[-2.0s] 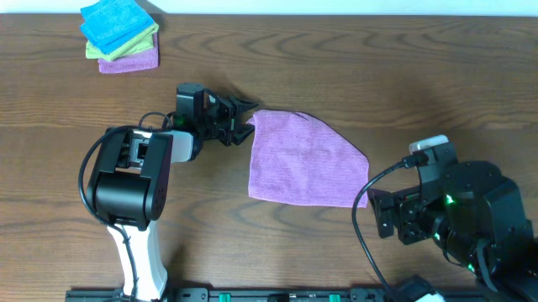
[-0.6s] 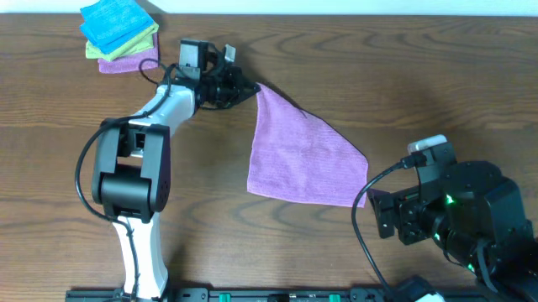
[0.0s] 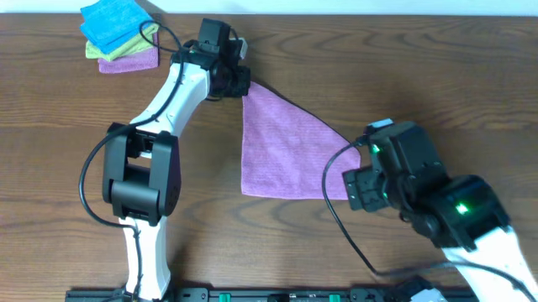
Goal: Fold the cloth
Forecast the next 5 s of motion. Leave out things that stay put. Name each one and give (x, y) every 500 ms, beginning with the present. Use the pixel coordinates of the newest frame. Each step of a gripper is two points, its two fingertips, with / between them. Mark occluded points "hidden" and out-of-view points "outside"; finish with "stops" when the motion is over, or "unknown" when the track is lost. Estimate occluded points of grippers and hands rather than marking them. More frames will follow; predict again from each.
purple cloth: (292, 149) (288, 151) (288, 152) (287, 153) (279, 159) (260, 174) (246, 185) (247, 185) stops
robot's left gripper: (244, 86)/(244, 86) (234, 92)/(234, 92) (232, 95)/(233, 95) (232, 95)/(233, 95) (224, 108)/(225, 108) (214, 117)/(215, 117) (192, 115)/(193, 116) (176, 116)/(215, 120) (196, 131)/(232, 135) (191, 122)/(231, 127) (172, 191)/(216, 188)
robot's right gripper: (347, 180)/(390, 168) (336, 186)/(336, 186) (332, 176)/(332, 176) (340, 176)/(340, 176) (330, 186)/(330, 186) (302, 217)/(302, 217) (297, 224)/(297, 224) (298, 222)/(298, 222) (323, 175)/(343, 173) (349, 167)/(370, 166) (359, 179)/(379, 179)

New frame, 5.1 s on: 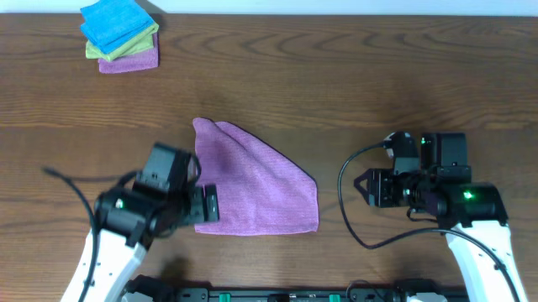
purple cloth: (250, 184) (250, 184) (250, 184) (250, 184) (250, 184) (250, 184) (250, 184) (249, 184) (249, 185) (249, 174) (258, 154)
robot's left gripper: (175, 205)/(217, 201) (186, 241)/(224, 231) (188, 242)/(224, 230) (194, 231)/(226, 219) (198, 231)/(229, 216) (204, 226)/(226, 215) (214, 221)/(216, 220) (214, 223)/(215, 223) (215, 224)/(216, 223) (221, 194)/(222, 194) (220, 141)/(220, 141)
robot's right gripper: (356, 183)/(375, 183) (335, 209)/(349, 208) (322, 223)/(335, 221) (321, 231)/(333, 230) (320, 232)/(333, 231) (316, 233)/(332, 232) (307, 233)/(322, 231) (309, 232)/(326, 231) (306, 227)/(311, 227) (301, 197)/(301, 197) (316, 145)/(316, 145)

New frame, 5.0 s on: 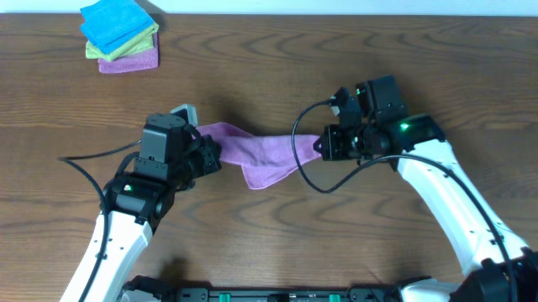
purple cloth: (258, 154) (278, 138) (286, 143) (296, 174) (297, 182) (293, 168) (291, 160) (290, 167) (296, 191) (290, 190) (283, 183)
robot's left gripper: (220, 141)/(220, 141) (228, 124)/(229, 124) (224, 119)/(225, 119) (226, 158)/(227, 158) (242, 179)/(243, 180) (243, 157)/(243, 157) (236, 151)/(237, 151) (235, 167)/(235, 167) (229, 193)/(230, 193) (222, 185)/(223, 185) (217, 166)/(218, 166)
robot's right gripper: (316, 145)/(316, 145) (325, 123)/(325, 123) (346, 120)/(346, 120) (357, 162)/(357, 162) (356, 181)/(356, 181) (336, 150)/(336, 150) (340, 146)/(340, 146) (342, 153)/(342, 153) (367, 176)/(367, 176) (355, 179)/(355, 179) (345, 167)/(345, 167)

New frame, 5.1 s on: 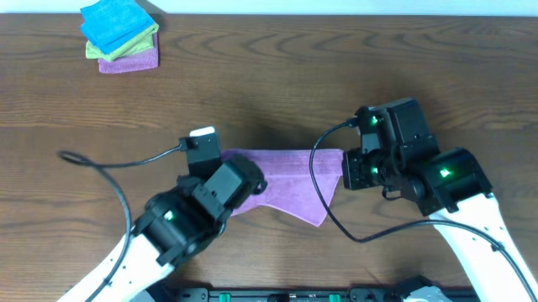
purple cloth: (282, 182) (276, 172) (270, 166) (266, 160) (261, 149) (255, 139) (254, 135) stops
robot's left gripper: (218, 161)/(219, 161) (217, 142)/(218, 141) (216, 131)/(217, 131) (219, 120)/(220, 119) (216, 106)/(216, 106) (205, 87)/(224, 81) (201, 101)/(222, 95) (201, 125)/(207, 124) (180, 164)/(184, 163) (179, 193)/(193, 185) (163, 195)/(177, 183)
robot's right gripper: (346, 165)/(346, 165) (339, 154)/(339, 154) (329, 145)/(329, 145) (325, 130)/(325, 130) (318, 114)/(318, 114) (307, 90)/(330, 91) (306, 109)/(318, 108) (324, 138)/(334, 137) (348, 185)/(370, 179) (334, 196)/(343, 194) (314, 183)/(331, 180)

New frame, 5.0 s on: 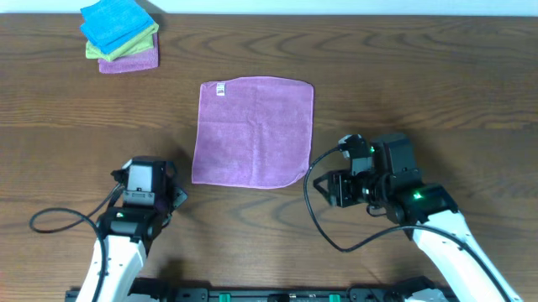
purple cloth: (254, 133) (254, 133) (254, 133) (254, 133) (256, 133) (256, 133) (256, 133) (256, 133) (257, 125) (258, 116) (258, 107)
robot's left gripper: (163, 195)/(177, 183) (183, 186)/(201, 173) (181, 181)/(198, 167) (191, 171)/(206, 158) (199, 179)/(213, 167) (200, 181)/(214, 170) (201, 182)/(213, 172) (200, 180)/(213, 170) (205, 174)/(205, 174) (206, 125)/(206, 125) (211, 105)/(212, 105)
robot's right gripper: (314, 183)/(331, 180) (307, 182)/(326, 181) (303, 183)/(321, 182) (301, 183)/(319, 183) (299, 179)/(316, 180) (301, 176)/(318, 178) (297, 170)/(313, 171) (298, 167)/(310, 169) (299, 167)/(299, 167) (306, 143)/(306, 143) (310, 112)/(310, 112)

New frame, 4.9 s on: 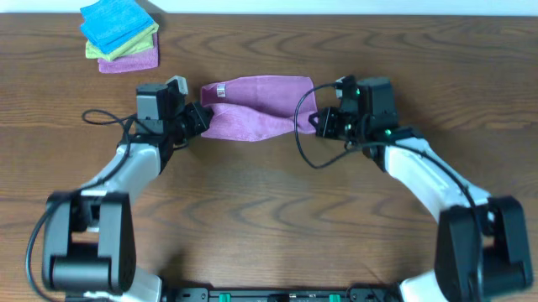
purple cloth: (258, 107) (259, 103) (260, 102) (259, 102) (259, 101) (259, 99) stops
robot's left gripper: (211, 110)/(212, 110) (211, 85)/(212, 85) (212, 87)/(212, 87) (204, 84)/(205, 84) (206, 89)/(206, 89) (206, 87)/(206, 87) (207, 77)/(207, 77) (206, 82)/(206, 82) (193, 87)/(215, 85) (192, 59)/(203, 59) (213, 84)/(213, 84)
robot's right gripper: (310, 116)/(310, 116) (305, 99)/(305, 99) (308, 90)/(308, 90) (307, 87)/(307, 87) (308, 93)/(308, 93) (309, 90)/(309, 90) (307, 71)/(307, 71) (306, 82)/(306, 82) (296, 77)/(318, 84) (311, 69)/(337, 76) (328, 88)/(351, 93)

